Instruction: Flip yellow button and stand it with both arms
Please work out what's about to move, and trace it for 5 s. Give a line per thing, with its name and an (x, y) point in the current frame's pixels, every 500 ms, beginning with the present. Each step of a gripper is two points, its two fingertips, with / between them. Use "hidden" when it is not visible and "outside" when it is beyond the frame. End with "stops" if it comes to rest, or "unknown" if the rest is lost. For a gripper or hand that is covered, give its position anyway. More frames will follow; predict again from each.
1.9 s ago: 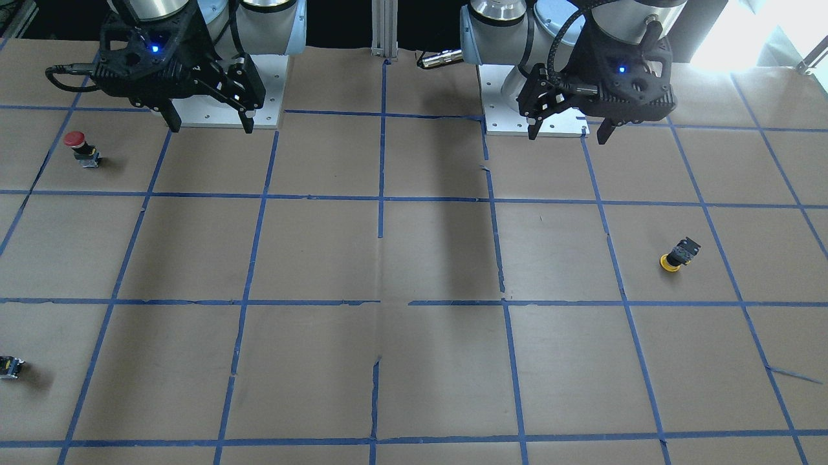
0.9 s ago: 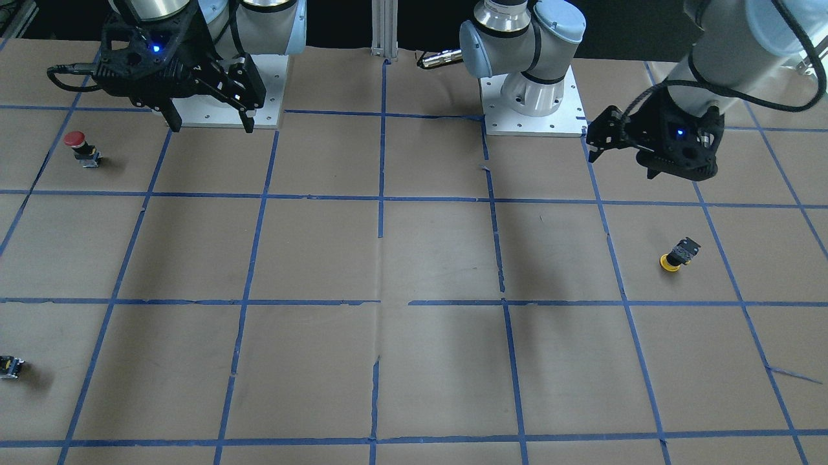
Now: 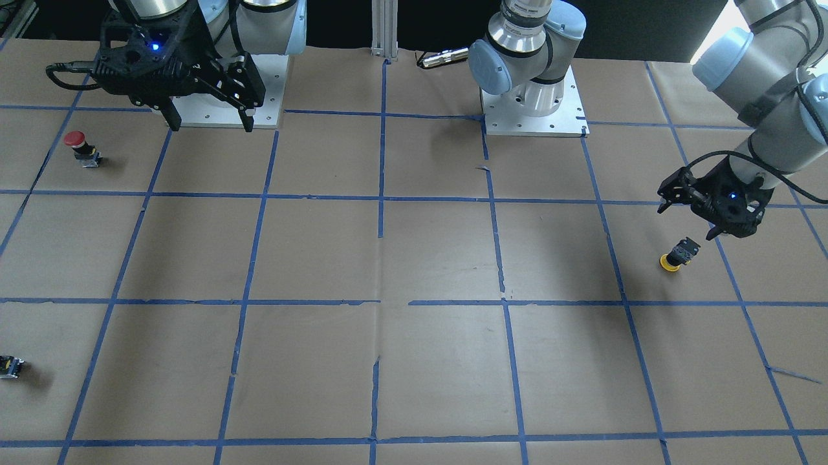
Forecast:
yellow push button: (681, 254) (681, 254) (681, 254) (677, 251) (673, 248) (660, 241) (576, 198) (491, 154) (414, 113) (366, 81) (341, 65)
robot's left gripper: (706, 233)/(661, 209) (711, 253)/(671, 225) (709, 267)/(672, 238) (703, 269)/(669, 242) (694, 262)/(676, 247) (674, 246)/(657, 232) (585, 212)/(572, 197) (494, 161)/(488, 141) (419, 119)/(417, 95) (360, 82)/(359, 54) (350, 79)/(350, 51)
robot's right gripper: (247, 128)/(180, 127) (244, 128)/(178, 127) (243, 124)/(177, 123) (244, 124)/(177, 123) (244, 124)/(178, 123) (243, 124)/(176, 123) (225, 125)/(158, 121) (209, 125)/(149, 124) (212, 115)/(170, 114) (242, 116)/(226, 102) (271, 100)/(265, 80)

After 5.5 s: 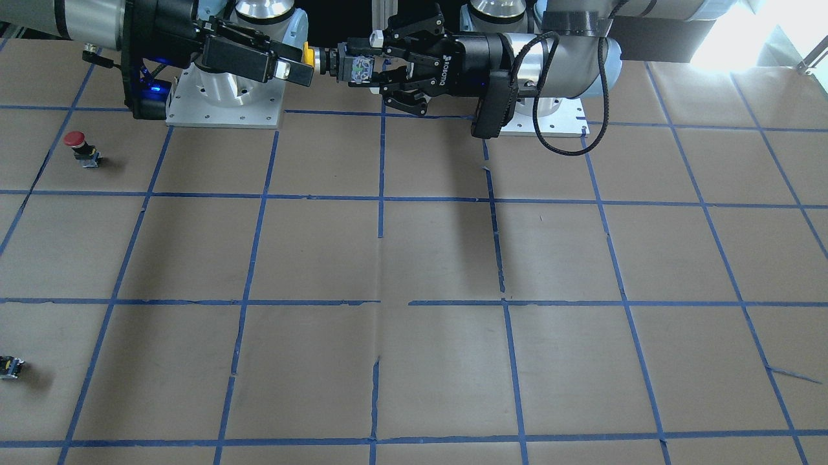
yellow push button: (339, 65) (337, 65) (334, 67) (330, 71) (312, 83) (252, 120) (189, 153) (126, 185) (85, 208) (67, 222) (48, 235)
robot's left gripper: (347, 78)/(348, 50) (346, 77)/(346, 48) (345, 78)/(346, 49) (349, 85)/(349, 37) (362, 81)/(359, 13) (411, 105)/(398, 44) (474, 178)/(450, 131) (524, 198)/(486, 163) (572, 197)/(520, 177) (583, 201)/(526, 191) (579, 199)/(521, 192)
robot's right gripper: (312, 75)/(302, 58) (333, 59)/(320, 47) (336, 59)/(328, 52) (335, 59)/(329, 54) (318, 76)/(310, 73) (257, 115)/(242, 117) (206, 144)/(187, 154) (132, 180)/(117, 195) (71, 207)/(63, 223) (45, 229)/(46, 242) (42, 231)/(44, 243)

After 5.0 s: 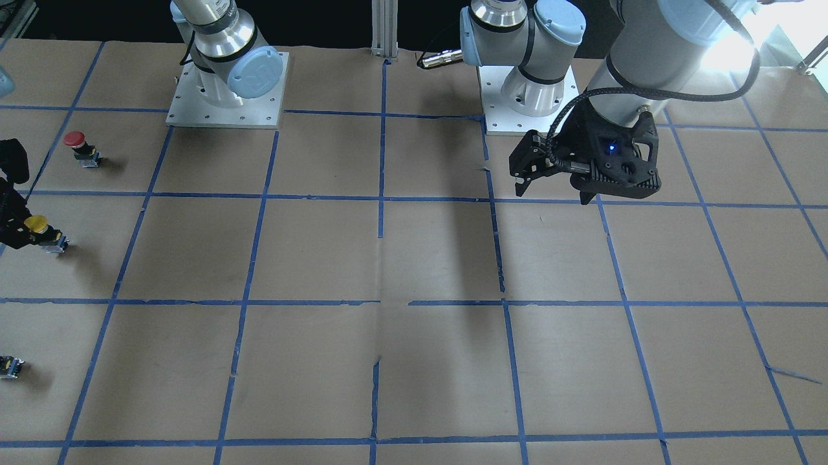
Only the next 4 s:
robot's left gripper: (578, 199)/(520, 192) (578, 197)/(520, 190) (579, 192)/(519, 184) (577, 170)/(518, 162) (583, 167)/(524, 160) stops
robot's right gripper: (44, 231)/(45, 243) (38, 228)/(39, 254) (10, 217)/(0, 256) (20, 198)/outside (84, 173)/(54, 226) (171, 150)/(126, 197) (209, 150)/(143, 180) (219, 151)/(149, 157) (222, 157)/(155, 155)

